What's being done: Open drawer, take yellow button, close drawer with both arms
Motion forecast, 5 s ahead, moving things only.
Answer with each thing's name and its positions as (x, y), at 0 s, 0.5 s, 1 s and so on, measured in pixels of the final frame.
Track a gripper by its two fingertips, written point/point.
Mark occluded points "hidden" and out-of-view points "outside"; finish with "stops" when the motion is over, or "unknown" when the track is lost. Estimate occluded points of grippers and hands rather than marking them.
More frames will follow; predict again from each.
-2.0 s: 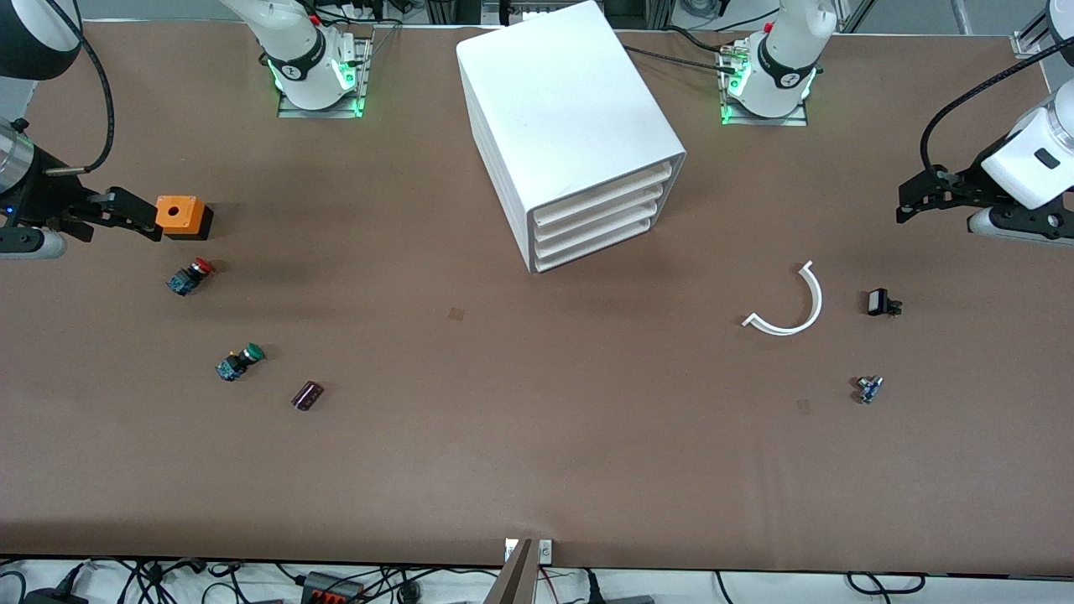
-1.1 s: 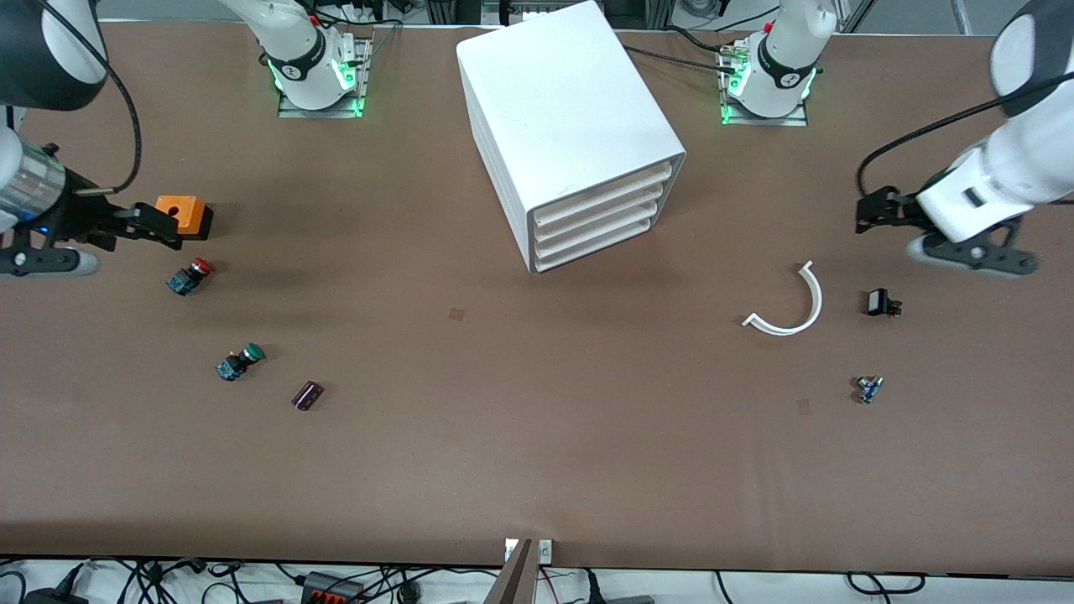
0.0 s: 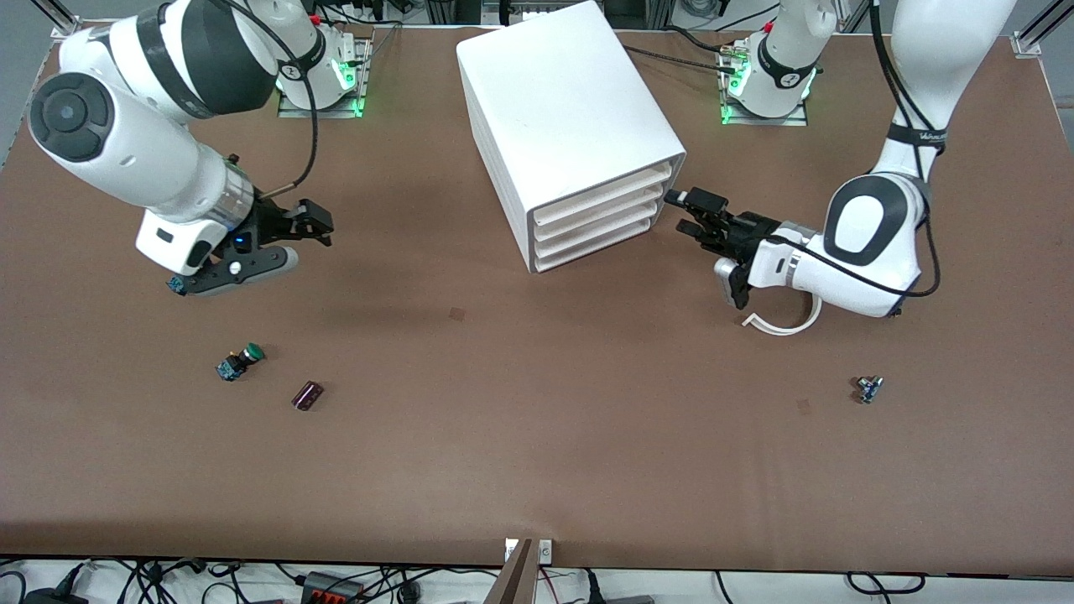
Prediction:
white top drawer: (569, 114) (569, 114) (569, 114) (574, 124) (597, 177) (602, 190) stops
robot's left gripper: (667, 197)/(678, 224) (635, 171)/(636, 193) (629, 172)/(629, 182) (632, 182)/(632, 185) (663, 233)/(663, 236) (676, 253)/(680, 266) (742, 253)/(773, 267) (808, 286)/(858, 291) stops
robot's right gripper: (267, 259)/(323, 242) (285, 265)/(341, 247) (285, 274)/(341, 256) (287, 275)/(343, 257) (337, 281)/(391, 260) (409, 280)/(463, 259) (483, 255)/(538, 235) (542, 243)/(596, 225) (572, 234)/(618, 217) (590, 234)/(635, 218) (598, 244)/(642, 228)

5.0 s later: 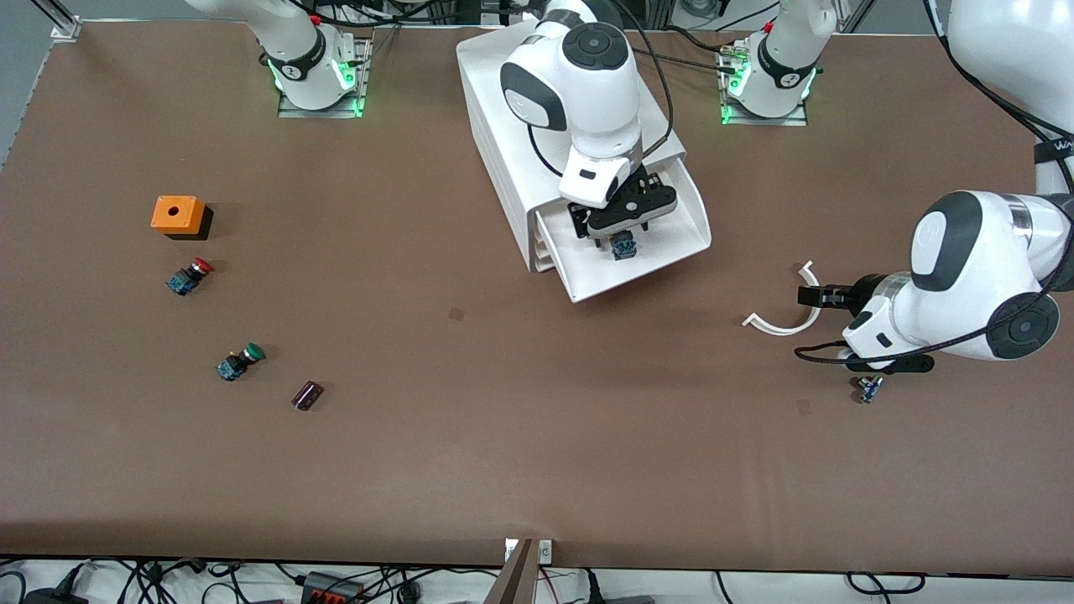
white top drawer: (602, 191) (602, 191) (602, 191) (602, 191) (602, 191) (602, 191) (587, 155) (573, 123) (570, 116) stops
yellow push button: (621, 235) (621, 235) hidden hidden hidden (354, 317) (344, 317) (358, 316) stops
robot's left gripper: (802, 292)/(853, 292) (802, 292)/(853, 292) (802, 292)/(852, 292) (789, 292)/(841, 290) (712, 298)/(763, 286) (652, 289)/(699, 275) (617, 244)/(664, 231) (597, 214)/(645, 204) (599, 217)/(646, 206) (695, 282)/(747, 274) (824, 297)/(881, 305)
robot's right gripper: (598, 243)/(641, 228) (600, 250)/(641, 235) (611, 250)/(633, 242) (574, 271)/(599, 265) (431, 315)/(457, 312) (356, 330)/(379, 325) (328, 327)/(349, 322) (346, 324)/(365, 319) (346, 326)/(368, 320) (291, 333)/(341, 323) (210, 310)/(270, 302)

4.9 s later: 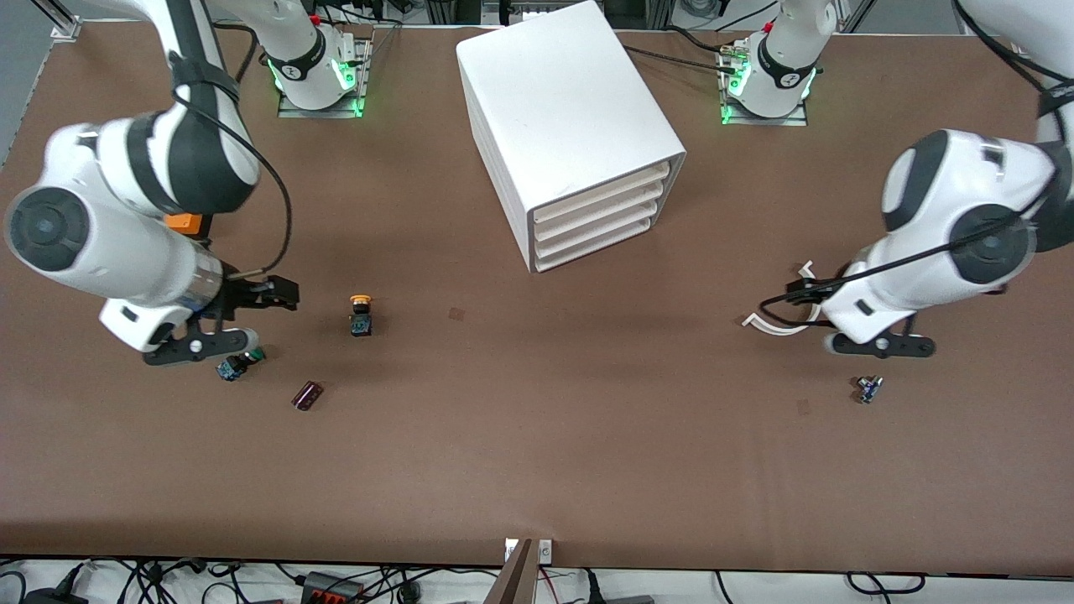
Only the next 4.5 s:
robot's left gripper: (797, 299)/(854, 301) (897, 280)/(958, 294) (891, 253)/(957, 260) (883, 252)/(948, 258) (876, 249)/(941, 256) stops
robot's right gripper: (231, 314)/(288, 305) (142, 304)/(206, 302) (75, 292)/(133, 296) (51, 282)/(118, 284) (52, 265)/(120, 268) (65, 249)/(131, 251) (70, 237)/(136, 239) stops

